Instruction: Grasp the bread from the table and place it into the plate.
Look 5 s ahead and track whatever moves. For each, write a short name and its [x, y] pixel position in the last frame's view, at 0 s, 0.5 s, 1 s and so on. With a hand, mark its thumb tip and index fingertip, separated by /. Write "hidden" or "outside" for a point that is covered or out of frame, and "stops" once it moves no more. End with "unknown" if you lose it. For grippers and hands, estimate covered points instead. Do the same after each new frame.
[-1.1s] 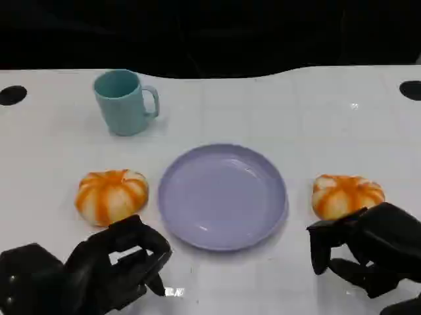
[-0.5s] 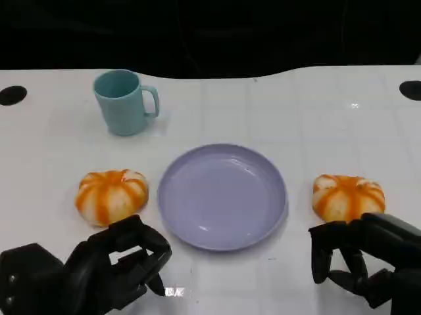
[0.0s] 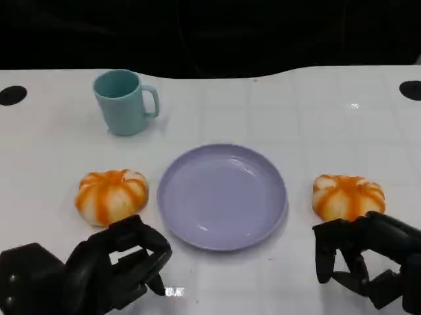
orange-striped bread roll: [348, 203] [348, 203] [348, 203] [348, 203] [348, 203] [348, 202] [351, 200] [338, 182] [320, 159] [300, 145] [270, 163]
right robot hand: [333, 274]/[323, 281] [328, 252]/[307, 243] [345, 237]/[310, 198] [361, 237]/[319, 186] [359, 234]/[318, 181] [346, 228]/[312, 181] [339, 214]/[317, 176] [324, 199]/[306, 164] [307, 184]/[292, 152] [288, 174]/[274, 143] [265, 186]/[244, 151]

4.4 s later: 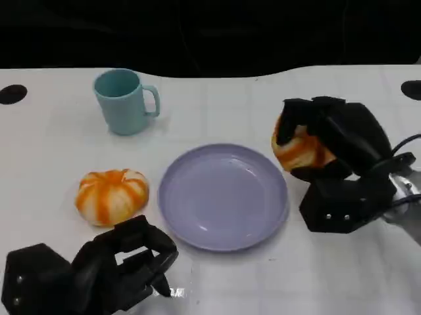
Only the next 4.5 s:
orange-striped bread roll: [307, 141] [276, 159] [246, 178] [210, 205] [205, 203] stops
right robot hand: [293, 172]/[280, 142] [270, 184]/[250, 150] [247, 196]/[220, 158] [225, 204]/[193, 161] [237, 210]/[204, 161] [270, 220]/[237, 169] [309, 245]/[278, 211] [323, 263]/[312, 263] [327, 268]/[322, 267] [324, 271]/[320, 270]

